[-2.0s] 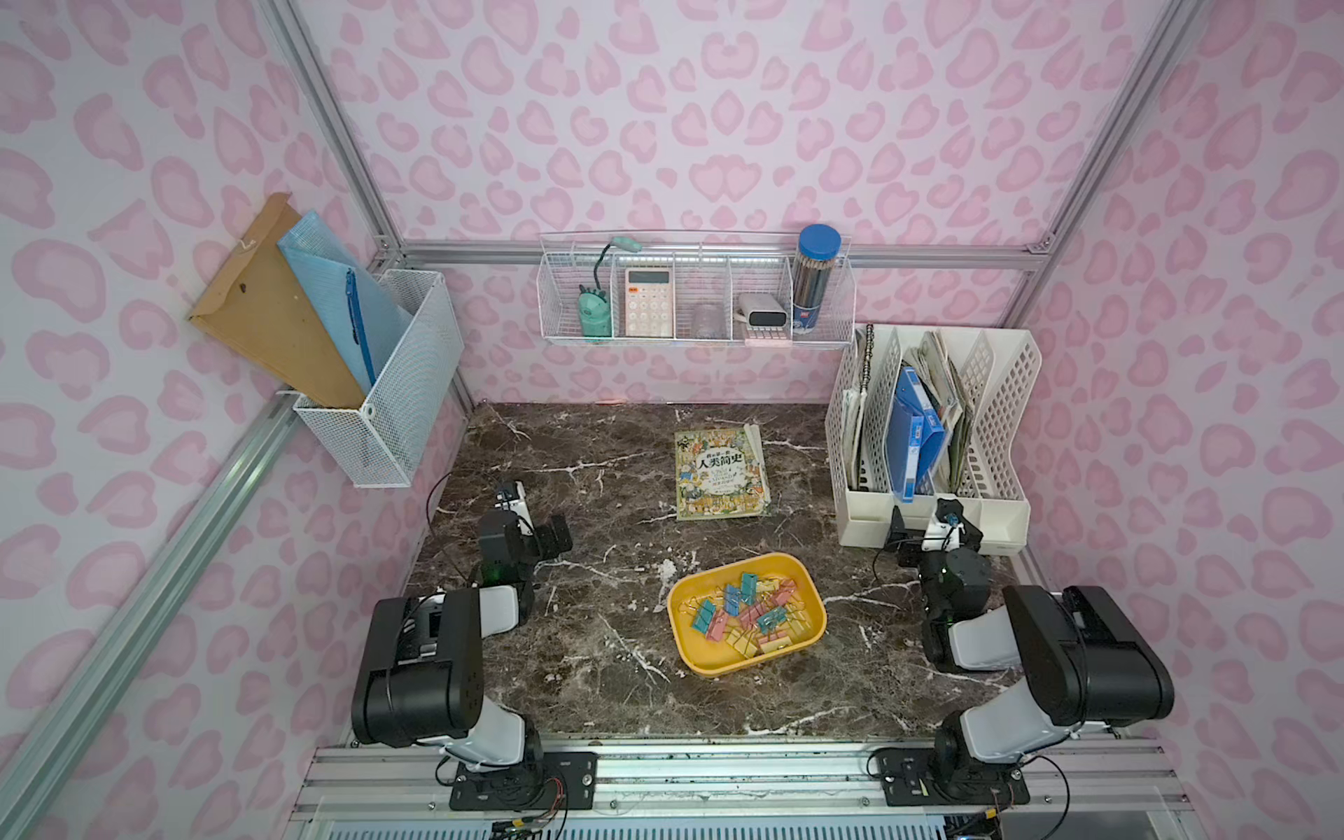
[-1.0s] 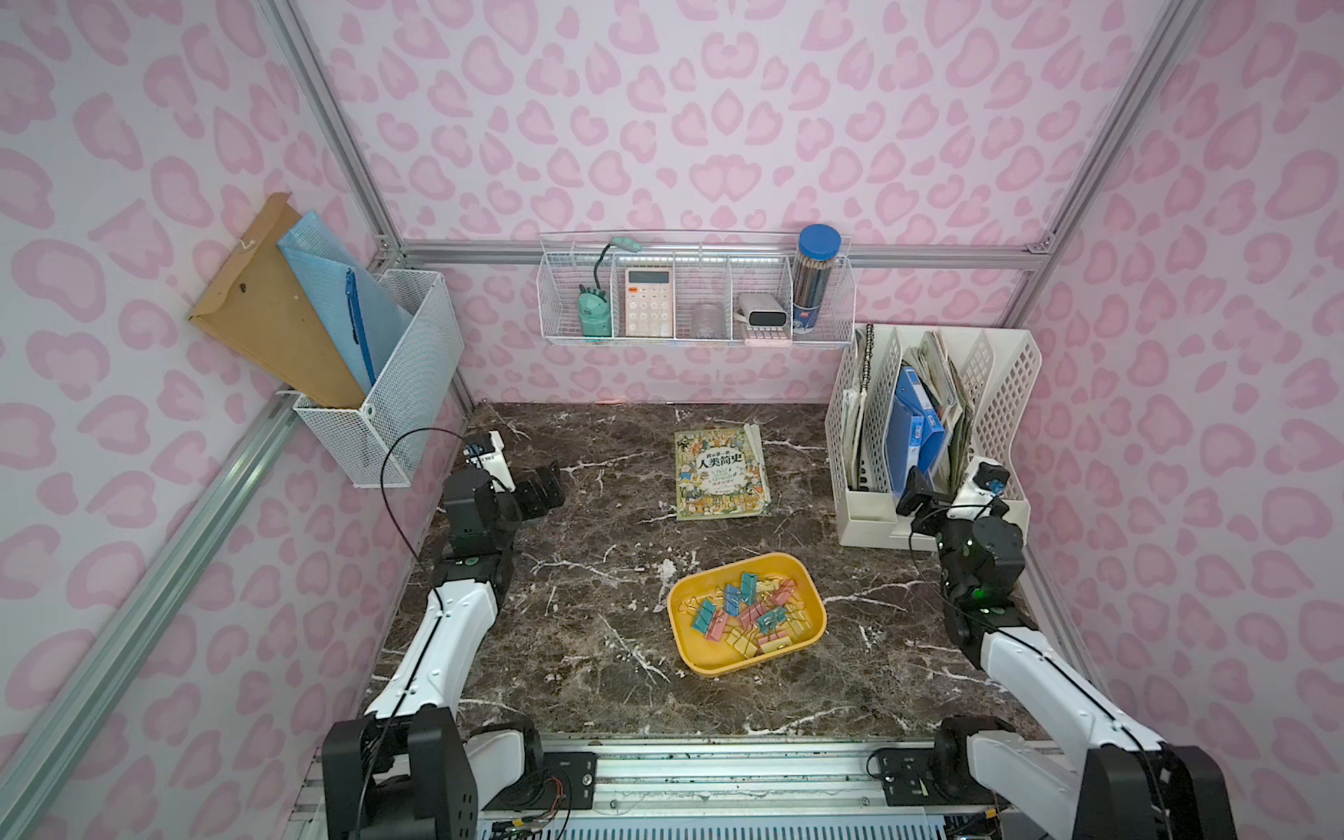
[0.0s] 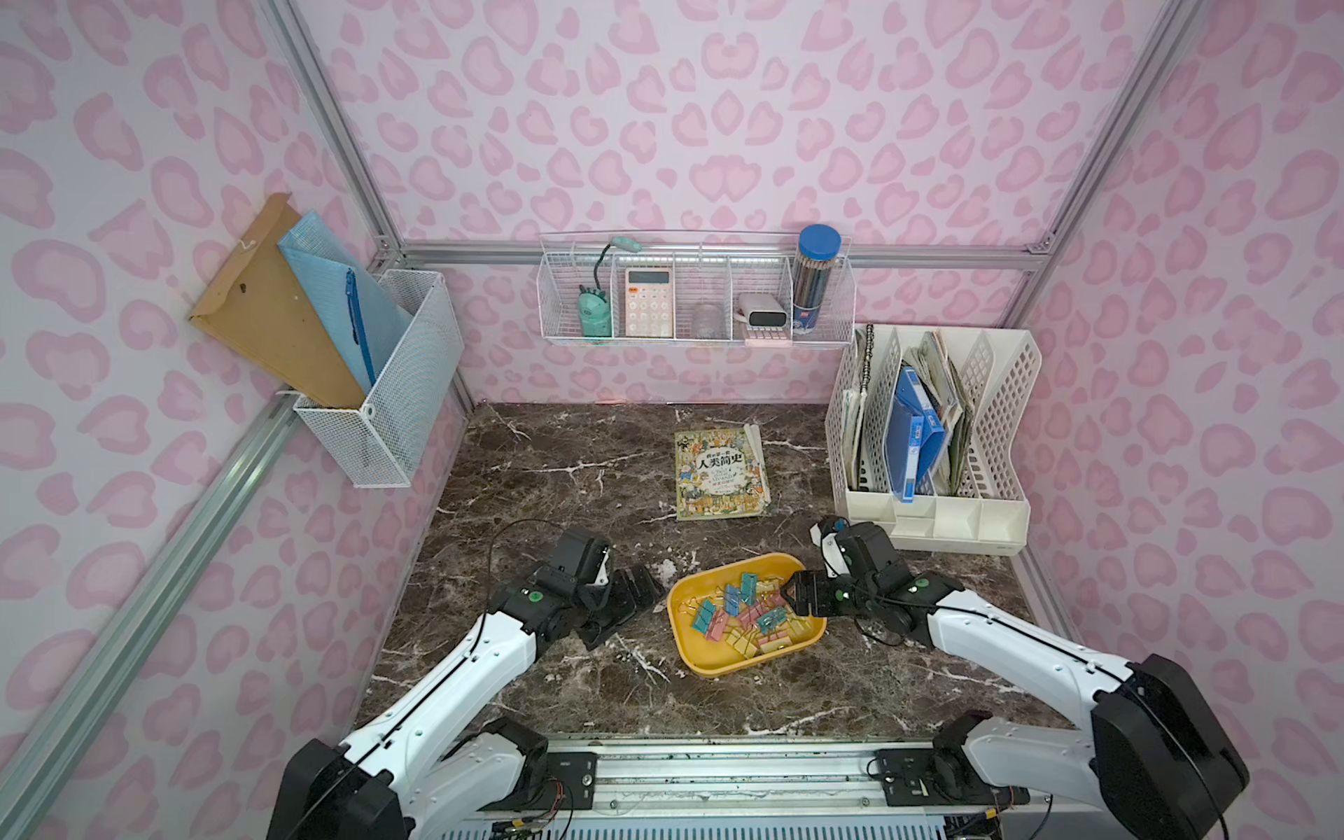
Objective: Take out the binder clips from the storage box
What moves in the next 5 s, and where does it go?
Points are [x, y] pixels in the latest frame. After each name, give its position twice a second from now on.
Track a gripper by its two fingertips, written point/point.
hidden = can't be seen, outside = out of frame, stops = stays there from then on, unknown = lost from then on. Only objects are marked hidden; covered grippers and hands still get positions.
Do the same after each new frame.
yellow storage box: [746, 613] [738, 610] [725, 610] [718, 611] [718, 611] [718, 611] [718, 611] [711, 599] [699, 590] [687, 582] [687, 582]
pink binder clip: [783, 594] [776, 596] [765, 598] [760, 598] [760, 598] [760, 598] [760, 598] [754, 590] [742, 581] [731, 573] [731, 573]
yellow binder clip: [771, 582] [765, 583] [754, 585] [748, 586] [748, 586] [748, 586] [748, 586] [743, 577] [731, 569] [718, 561] [718, 561]
blue binder clip: [748, 586] [742, 586] [732, 586] [727, 586] [727, 586] [727, 586] [727, 586] [723, 576] [711, 568] [697, 561] [697, 561]
left gripper: [657, 596]/[643, 569] [686, 577]/[670, 547] [681, 573]/[665, 543] [670, 565]/[655, 537] [670, 549]/[654, 522] [670, 533]/[653, 507] [668, 564]/[650, 534] [668, 550]/[652, 522] [654, 549]/[639, 522] [636, 554]/[622, 529] [626, 548]/[613, 527]
right gripper: [785, 603]/[790, 580] [775, 601]/[782, 580] [762, 601]/[773, 578] [757, 594]/[770, 572] [760, 583]/[771, 562] [762, 571]/[773, 552] [761, 596]/[773, 574] [750, 598]/[763, 575] [769, 580]/[774, 557] [796, 559]/[792, 538] [792, 561]/[783, 544]

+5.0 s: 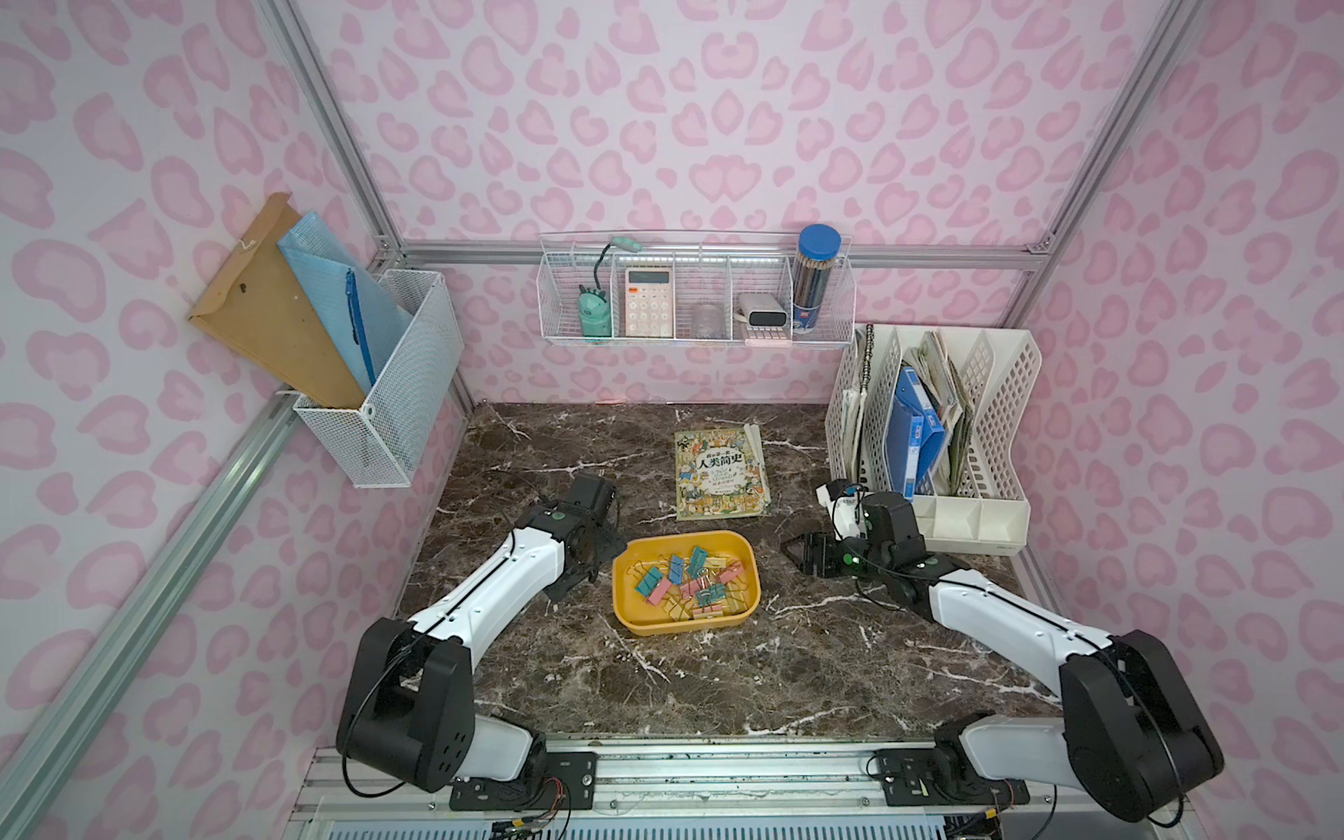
pink binder clip: [731, 573] [731, 573] hidden hidden hidden hidden hidden hidden [825, 555] stops
left gripper: [626, 548]/[613, 527] [636, 544]/[617, 514] [639, 558]/[624, 526] [641, 567]/[628, 533] [641, 567]/[628, 533] [641, 569]/[630, 535] [645, 567]/[634, 535] [640, 579]/[631, 552] [638, 587]/[629, 564] [645, 582]/[637, 559] [651, 577]/[643, 553]
right gripper: [792, 561]/[783, 544] [758, 569]/[756, 550] [738, 575]/[737, 554] [723, 580]/[723, 556] [718, 580]/[718, 556] [720, 575]/[722, 556] [743, 567]/[748, 550] [791, 569]/[798, 555] [829, 571]/[837, 559] stops

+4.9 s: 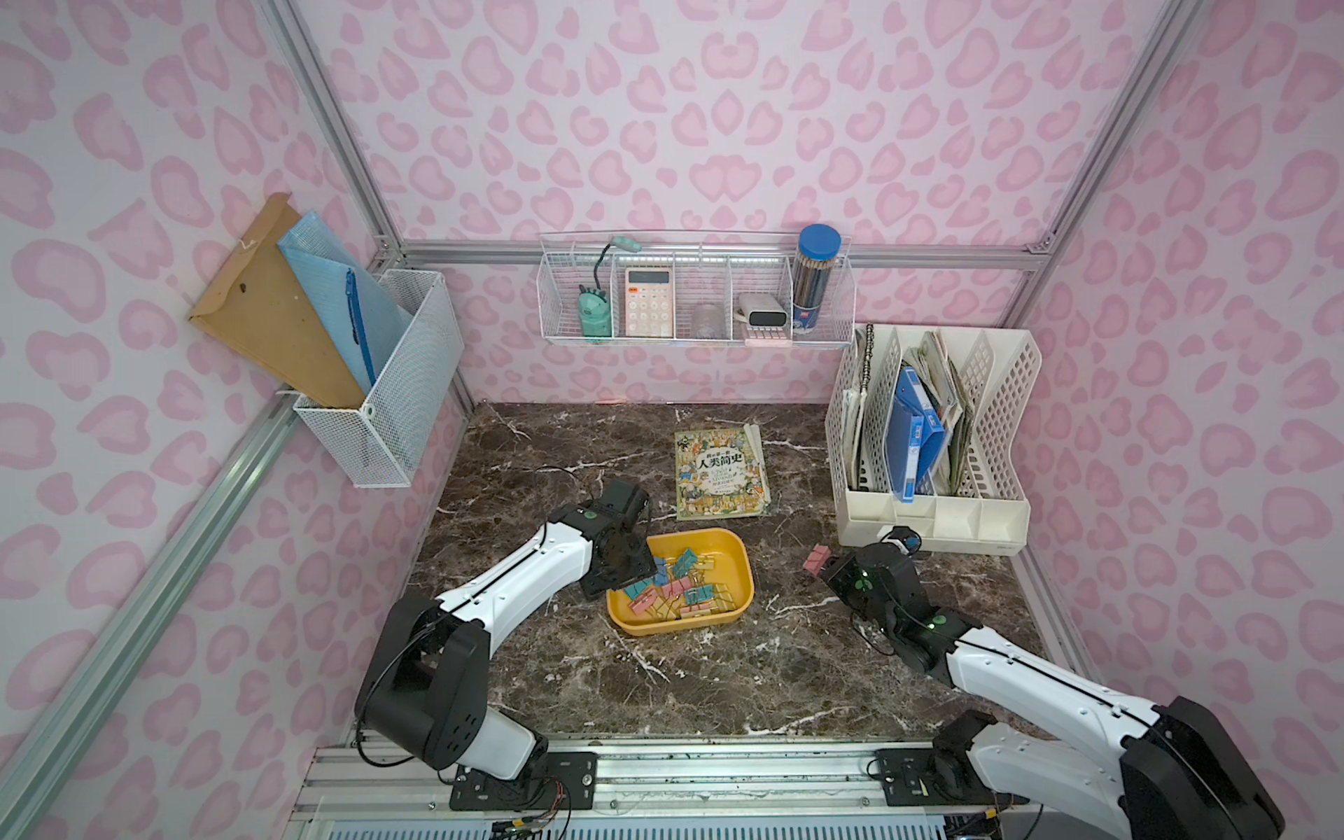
pink binder clip: [817, 559] [811, 562] [804, 569] hidden hidden hidden [796, 567] [791, 567] [791, 567] [792, 567] hidden
left gripper: [651, 577]/[643, 554] [653, 576]/[644, 549] [659, 573]/[647, 542] [669, 570]/[656, 538] [664, 563]/[651, 531] [656, 564]/[643, 531] [649, 565]/[636, 531] [652, 560]/[640, 526] [653, 559]/[641, 525] [645, 548]/[630, 514] [645, 540]/[628, 506]
right gripper: [821, 573]/[830, 561] [814, 577]/[823, 564] [806, 582]/[815, 569] [796, 585]/[800, 570] [785, 578]/[789, 562] [801, 571]/[807, 555] [813, 566]/[819, 551] [801, 574]/[805, 559] [805, 574]/[811, 559] [806, 561]/[802, 540] [735, 561]/[733, 544]

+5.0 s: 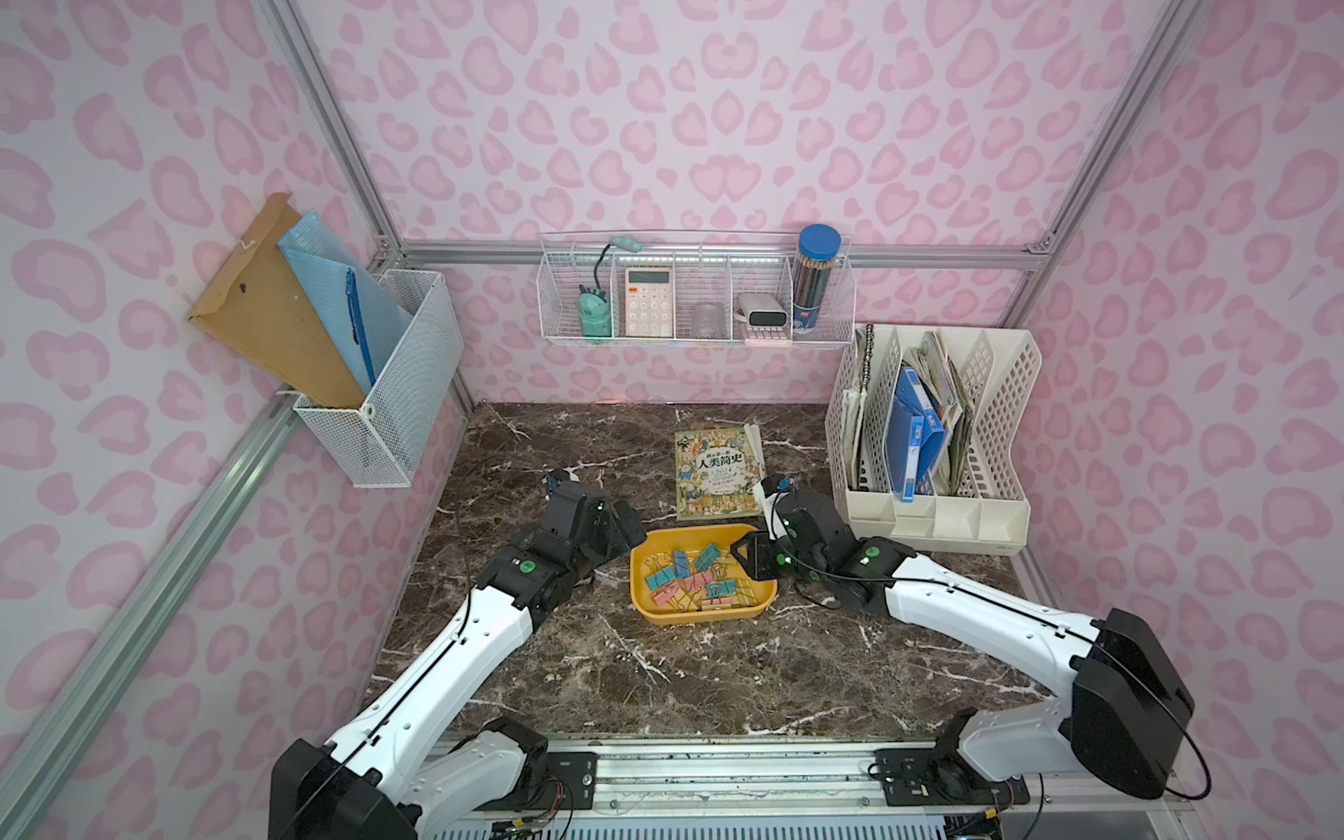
yellow binder clip: [729, 556] [729, 556] [729, 556] [729, 556] hidden [729, 550] [731, 540] [758, 521] [830, 531] [831, 549] [830, 562]
left gripper: [645, 540]/[628, 506] [659, 535]/[643, 502] [659, 550]/[645, 517] [655, 554]/[643, 523] [653, 556]/[641, 523] [653, 556]/[641, 523] [651, 556]/[638, 523] [668, 550]/[655, 514] [722, 553]/[716, 516] [747, 561]/[744, 523] [749, 563]/[746, 525]
right gripper: [735, 561]/[733, 544] [729, 567]/[731, 550] [729, 569]/[731, 552] [729, 561]/[733, 548] [718, 561]/[725, 548] [731, 561]/[737, 548] [735, 556]/[741, 542] [766, 544]/[769, 529] [834, 552]/[841, 539] [837, 564]/[845, 552] [836, 577]/[845, 564]

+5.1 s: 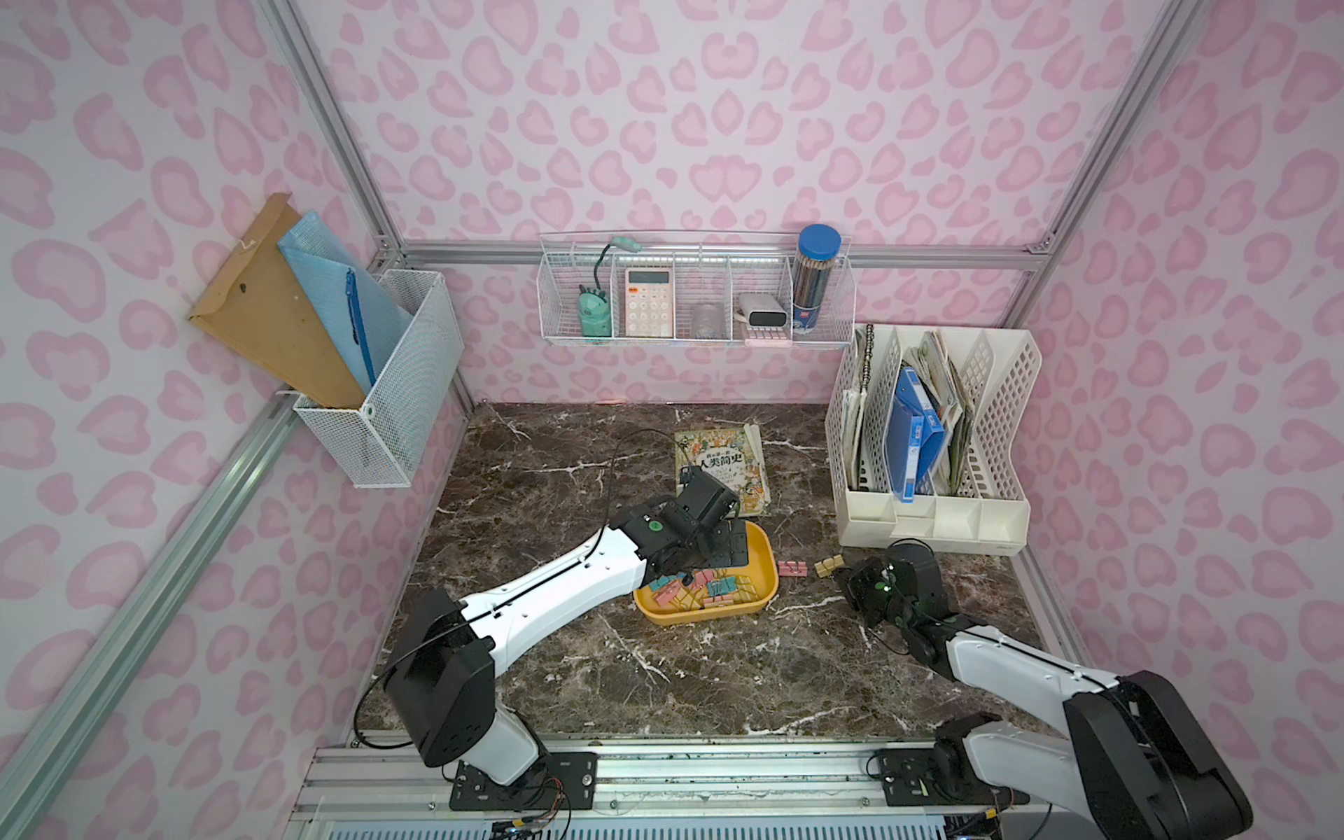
left gripper: [748, 563]/[746, 525] [746, 563]/[743, 523] [743, 563]/[741, 523] [741, 563]/[739, 523] [731, 565]/[729, 525] [657, 552]/[643, 517] [657, 558]/[643, 524] [664, 561]/[649, 529] stops
right gripper: [836, 580]/[844, 567] [838, 582]/[844, 569] [836, 582]/[842, 569] [832, 586]/[836, 573] [844, 575]/[840, 552] [743, 546]/[737, 525] [721, 560]/[723, 542] stops

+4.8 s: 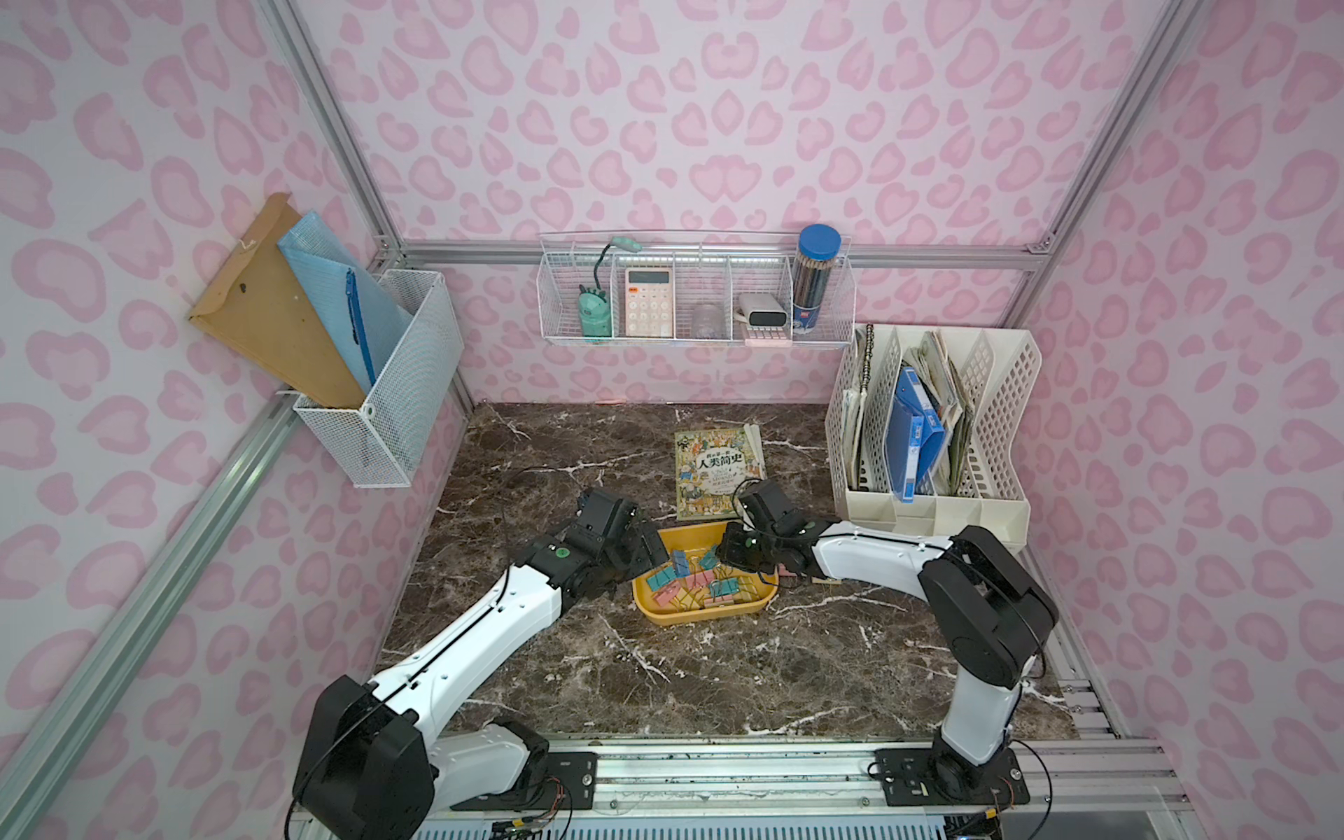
blue binder clip: [710, 559] [722, 548] [792, 512] [850, 555] [865, 569] [861, 571] [857, 573] [859, 575] hidden hidden hidden
left gripper: [668, 559]/[653, 527] [670, 550]/[655, 514] [718, 556]/[712, 517] [753, 566]/[751, 528] [762, 569]/[762, 531] [760, 571]/[760, 531] [760, 571]/[760, 531] [755, 571]/[756, 533] [745, 562]/[749, 524] [740, 566]/[749, 530] [732, 567]/[744, 540]
right gripper: [714, 556]/[720, 546] [727, 554]/[733, 542] [800, 538]/[804, 523] [860, 575]/[864, 562] [873, 586]/[877, 573] [869, 588]/[873, 573] [867, 587]/[868, 572] [886, 569]/[882, 545] [839, 572]/[833, 551] [819, 573]/[814, 554] [801, 577]/[796, 562]

